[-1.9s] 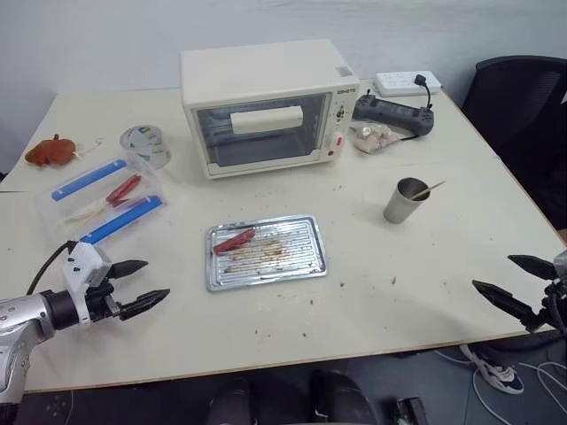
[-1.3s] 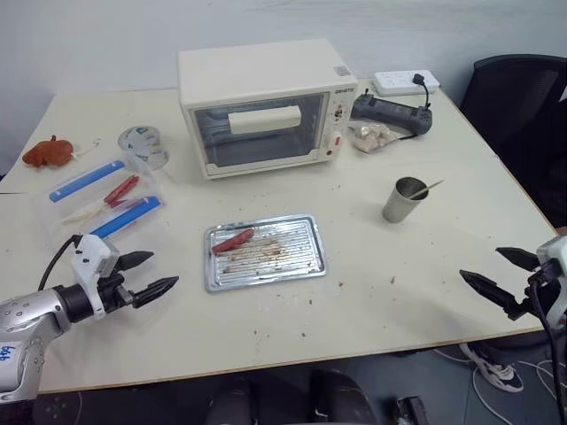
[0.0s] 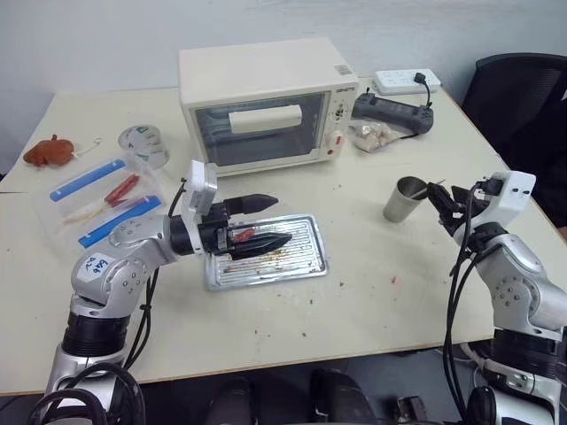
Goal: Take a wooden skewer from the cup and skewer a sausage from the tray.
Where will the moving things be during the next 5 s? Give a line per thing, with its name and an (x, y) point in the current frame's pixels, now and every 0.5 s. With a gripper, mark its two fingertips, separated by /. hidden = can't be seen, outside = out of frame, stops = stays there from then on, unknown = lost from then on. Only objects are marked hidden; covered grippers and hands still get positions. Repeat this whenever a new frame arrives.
wooden skewer: (418, 196) (417, 194) (412, 159) (373, 154) (328, 168) (313, 171) (288, 164) (200, 186) (158, 200) (164, 198) (170, 197)
red sausage: (234, 241) (234, 241) (234, 241) (234, 241) (234, 241) (234, 241) (233, 241) (228, 242) (225, 242) (219, 242) (213, 242)
metal baking tray: (266, 252) (266, 252) (266, 252) (266, 252) (266, 252) (266, 252) (265, 252) (261, 253) (258, 254) (253, 255) (248, 256)
left gripper: (279, 200)/(292, 236) (281, 200)/(295, 236) (288, 189)/(304, 226) (294, 176)/(310, 210) (301, 169)/(316, 195) (308, 169)/(315, 182) (277, 169)/(281, 175) (187, 191)/(191, 196) (139, 206)/(142, 211) (144, 205)/(148, 211) (150, 205)/(154, 210)
right gripper: (428, 183)/(452, 186) (429, 179)/(438, 177) (434, 136)/(438, 132) (401, 127)/(404, 122) (358, 141)/(360, 137) (342, 142)/(344, 138) (345, 143)/(348, 140) (295, 198)/(299, 175) (248, 241)/(250, 210) (236, 244)/(237, 219) (224, 248)/(223, 228)

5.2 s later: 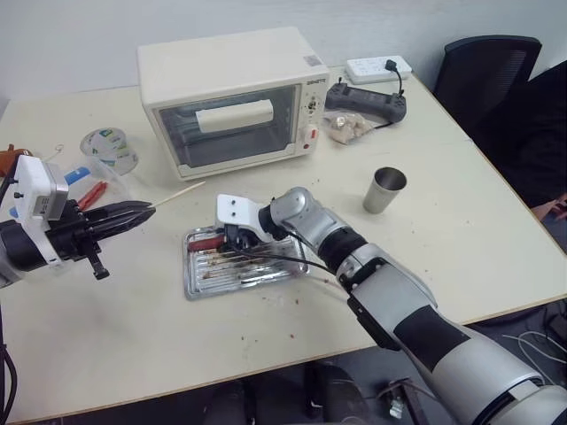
wooden skewer: (173, 197) (176, 194) (189, 198) (214, 216) (240, 234) (255, 242) (262, 243) (264, 243) (264, 243) (261, 241) (267, 238)
red sausage: (211, 243) (211, 245) (229, 246) (274, 245) (319, 243) (336, 242) stops
metal baking tray: (246, 257) (246, 258) (248, 258) (254, 256) (259, 254) stops
left gripper: (152, 205)/(156, 210) (156, 201)/(159, 206) (169, 204)/(172, 209) (194, 218)/(195, 224) (219, 232)/(219, 239) (233, 240)/(233, 247) (238, 241)/(237, 248) (240, 240)/(239, 247) (240, 239)/(239, 247) (238, 237)/(237, 244) (241, 235)/(240, 242)
right gripper: (219, 249)/(217, 232) (218, 249)/(216, 237) (235, 250)/(233, 239) (279, 249)/(277, 238) (323, 249)/(321, 237) (339, 248)/(336, 236) (334, 249)/(331, 236) (334, 248)/(332, 235) (336, 248)/(333, 234) stops

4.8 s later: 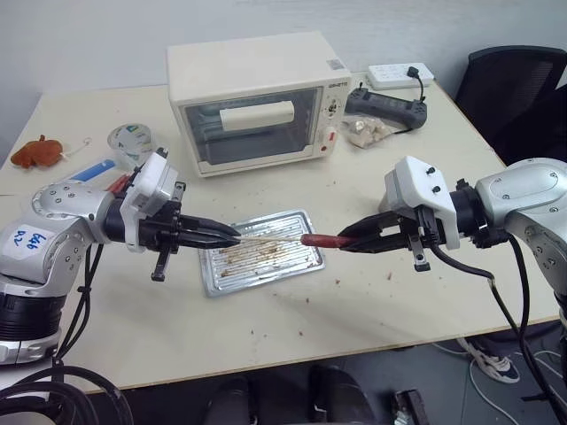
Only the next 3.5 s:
wooden skewer: (267, 238) (268, 238) (288, 249) (251, 230) (125, 196) (66, 191) (57, 205) (58, 221)
red sausage: (336, 242) (333, 244) (346, 258) (299, 222) (165, 174) (102, 168) (93, 183) (103, 192)
left gripper: (241, 235)/(240, 242) (241, 235)/(240, 242) (264, 243)/(262, 251) (229, 229)/(228, 237) (110, 202)/(113, 207) (51, 201)/(55, 205) (43, 215)/(46, 220) (16, 244)/(20, 247)
right gripper: (339, 249)/(337, 236) (338, 251)/(335, 237) (317, 250)/(315, 237) (322, 231)/(324, 196) (322, 200)/(335, 155) (322, 189)/(341, 143) (327, 196)/(344, 150) (325, 209)/(337, 160)

